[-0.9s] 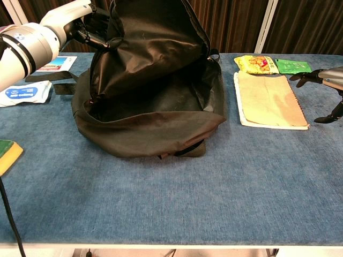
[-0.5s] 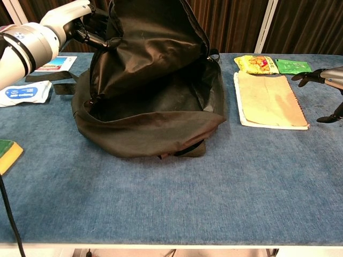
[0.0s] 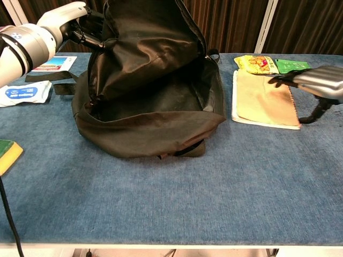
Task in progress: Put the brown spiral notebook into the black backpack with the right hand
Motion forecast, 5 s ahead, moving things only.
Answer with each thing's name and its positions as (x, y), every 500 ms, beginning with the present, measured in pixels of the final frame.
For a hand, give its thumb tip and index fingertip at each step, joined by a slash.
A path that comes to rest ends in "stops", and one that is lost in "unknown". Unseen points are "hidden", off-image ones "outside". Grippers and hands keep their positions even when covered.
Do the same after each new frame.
brown spiral notebook: (264, 100) (248, 95) (248, 95) (235, 87) (230, 74) (235, 71) (247, 71) (275, 69) (241, 24) (153, 22) (139, 57)
black backpack: (148, 83) (145, 83) (144, 83) (143, 83) (141, 82) (140, 81) (139, 80) (139, 79) (138, 76) (137, 76) (135, 76)
left robot hand: (116, 42)/(113, 27) (103, 43)/(100, 28) (102, 46)/(98, 30) (100, 46)/(97, 31) (96, 42)/(93, 27) (92, 42)/(90, 27) (92, 39)/(89, 24) (92, 28)/(89, 13) (89, 15)/(88, 1) (86, 12)/(88, 0) (74, 15)/(82, 1)
right robot hand: (299, 120)/(275, 87) (262, 119)/(238, 84) (265, 116)/(243, 88) (249, 103)/(232, 83) (235, 84)/(223, 70) (230, 83)/(225, 74) (241, 80)/(240, 70) (279, 60)/(288, 46) (271, 11)/(278, 0) (187, 3)/(197, 0) (155, 45)/(153, 27)

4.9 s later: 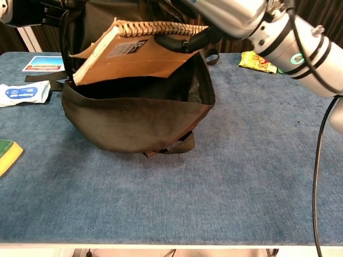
brown spiral notebook: (138, 52) (143, 76) (147, 89) (142, 92) (143, 100) (147, 102) (146, 102) (137, 101) (132, 101) stops
black backpack: (136, 76) (134, 76) (130, 74) (126, 73) (121, 74) (119, 75) (119, 76) (115, 74) (113, 75) (120, 86) (123, 100)
left robot hand: (75, 15)/(83, 1) (67, 17)/(75, 2) (61, 16)/(69, 1) (55, 13)/(63, 1) (49, 15)/(57, 1) (46, 20)/(54, 5) (46, 23)/(54, 6) (41, 23)/(50, 6) (40, 26)/(49, 9) (65, 52)/(66, 33) (62, 73)/(85, 40)
right robot hand: (155, 39)/(155, 20) (153, 69)/(146, 56) (152, 84)/(142, 73) (146, 89)/(135, 78) (160, 105)/(160, 93) (181, 99)/(164, 68) (178, 96)/(160, 61) (168, 96)/(152, 62) (170, 87)/(155, 54) (266, 76)/(245, 27) outside

